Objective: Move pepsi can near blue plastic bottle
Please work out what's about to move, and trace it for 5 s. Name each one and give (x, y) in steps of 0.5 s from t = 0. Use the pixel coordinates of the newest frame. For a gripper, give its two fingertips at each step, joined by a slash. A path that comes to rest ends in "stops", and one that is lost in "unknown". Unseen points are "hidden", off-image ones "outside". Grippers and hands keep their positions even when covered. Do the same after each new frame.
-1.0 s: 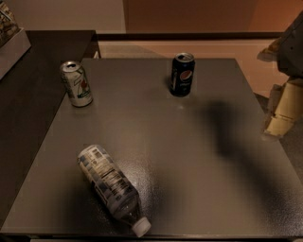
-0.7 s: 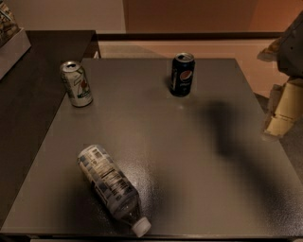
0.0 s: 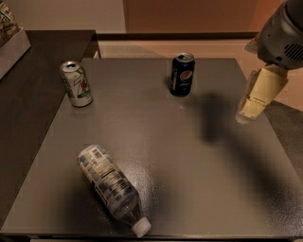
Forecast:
dark blue pepsi can: (182, 75) (182, 75) (182, 75) (182, 75) (182, 75) (182, 75) (182, 74) (183, 74) (180, 75) (175, 87) (170, 100)
robot gripper with beige fingers: (242, 120)/(247, 48) (217, 99)/(233, 39) (200, 88)/(222, 37) (188, 82)/(212, 38) (180, 82)/(203, 41) (173, 82)/(194, 44) (175, 76)/(182, 59) (177, 74)/(184, 58) (176, 75)/(182, 58) (172, 89)/(176, 67) (169, 103)/(170, 77)

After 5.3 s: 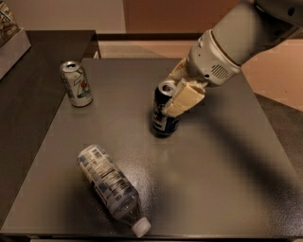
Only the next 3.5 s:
dark blue pepsi can: (166, 109) (164, 118) (157, 126) (148, 134) (141, 140) (141, 141) (141, 143) (142, 144)
robot gripper with beige fingers: (167, 113)/(166, 84) (166, 124)/(162, 92) (160, 133)/(152, 99) (152, 142)/(142, 106) (145, 149)/(134, 112) (149, 159)/(133, 105) (153, 169)/(131, 97) (156, 175)/(130, 92)

